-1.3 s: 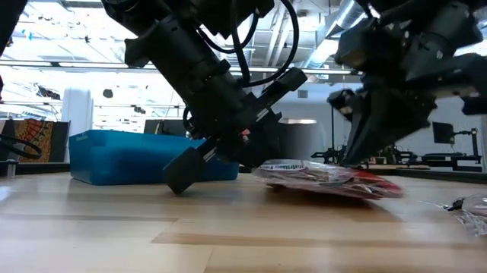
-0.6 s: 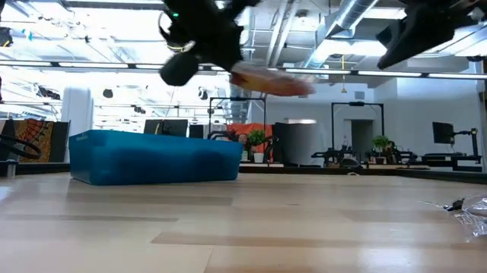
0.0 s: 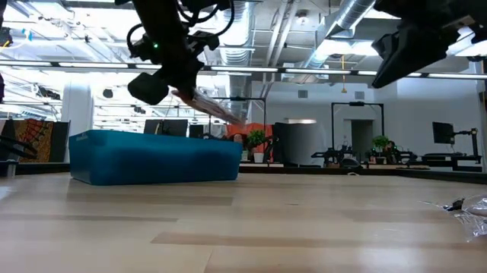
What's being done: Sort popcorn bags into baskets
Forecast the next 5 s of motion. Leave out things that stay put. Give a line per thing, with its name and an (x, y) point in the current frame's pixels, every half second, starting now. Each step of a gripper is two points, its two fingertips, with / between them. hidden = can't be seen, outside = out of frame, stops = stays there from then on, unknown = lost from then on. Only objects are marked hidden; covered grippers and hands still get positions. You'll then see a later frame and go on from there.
red popcorn bag in clear wrap: (478, 215) (478, 215) (478, 215) (478, 215) (478, 215) (470, 220) (413, 219) (374, 206) (373, 191) (372, 153) (336, 128)
robot's left gripper: (197, 98)/(197, 97) (190, 107)/(192, 106) (186, 108)/(195, 102) (258, 57)/(274, 36) (257, 31)/(276, 4) (226, 49)/(251, 22) (245, 140)/(281, 109) (257, 198)/(320, 146) (259, 218)/(292, 194) (295, 179)/(296, 179) (254, 35)/(254, 35)
robot's right gripper: (375, 85)/(373, 86) (375, 89)/(372, 90) (378, 89)/(375, 90) (481, 59)/(470, 64) outside outside outside (396, 203)/(389, 202) (366, 192)/(361, 192) (429, 95)/(421, 98) (437, 72)/(430, 74)

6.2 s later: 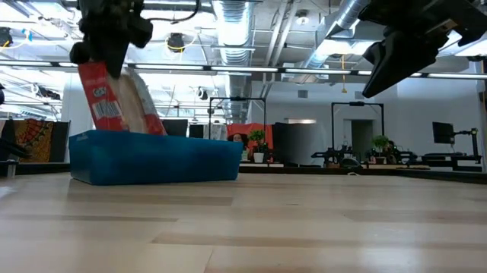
robot's left gripper: (121, 78)/(121, 78) (124, 96)/(129, 92) (121, 86)/(136, 77) outside (170, 12)/outside (126, 33)/(124, 8) (113, 83)/(106, 55) stops
robot's right gripper: (365, 95)/(363, 96) (365, 96)/(363, 96) (367, 78)/(365, 79) (384, 21)/(381, 23) outside (407, 27)/(405, 31) (391, 68)/(389, 71) (386, 73)/(385, 76) stops

